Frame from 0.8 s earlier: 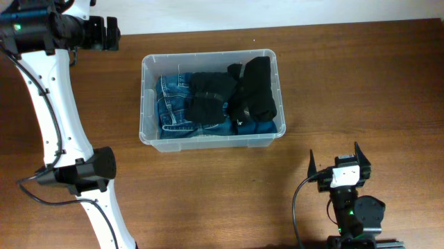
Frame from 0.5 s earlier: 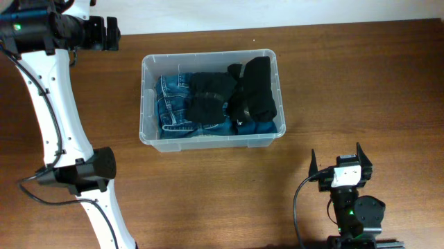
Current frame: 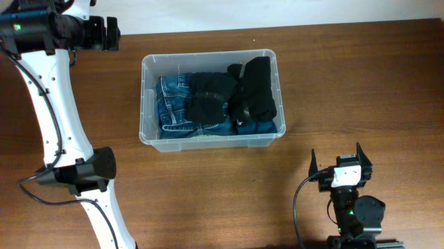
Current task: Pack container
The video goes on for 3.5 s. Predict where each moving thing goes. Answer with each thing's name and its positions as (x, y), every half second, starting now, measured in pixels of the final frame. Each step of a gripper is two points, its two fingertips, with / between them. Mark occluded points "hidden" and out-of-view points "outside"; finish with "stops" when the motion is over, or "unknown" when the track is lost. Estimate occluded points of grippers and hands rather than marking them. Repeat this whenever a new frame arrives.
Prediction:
robot's left gripper: (80, 32)/(120, 34) (67, 17)/(113, 21) (83, 100)/(128, 104) (108, 154)/(147, 157) (108, 161)/(147, 162) stops

